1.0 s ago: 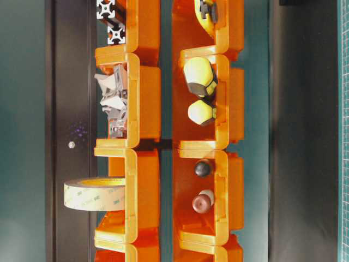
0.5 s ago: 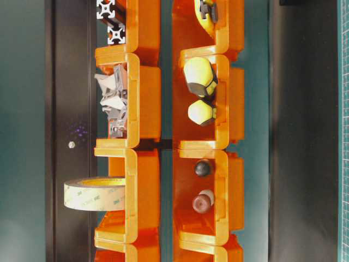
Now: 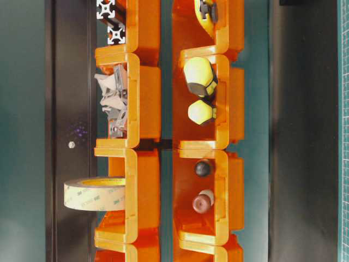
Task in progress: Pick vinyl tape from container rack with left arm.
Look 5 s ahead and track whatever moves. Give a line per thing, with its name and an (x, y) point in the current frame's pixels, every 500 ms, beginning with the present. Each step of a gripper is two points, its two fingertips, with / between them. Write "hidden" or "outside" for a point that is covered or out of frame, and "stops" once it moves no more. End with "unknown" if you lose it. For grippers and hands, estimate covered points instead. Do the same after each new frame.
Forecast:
red vinyl tape roll: (106, 258) (106, 258) (106, 258) (106, 258) (78, 258) (12, 257) (7, 240) (288, 203) (345, 188) hidden hidden
black gripper: outside outside outside outside outside outside outside (284, 203)/(307, 219) (345, 198)/(348, 216) (346, 179)/(346, 220) (208, 193)/(209, 229)

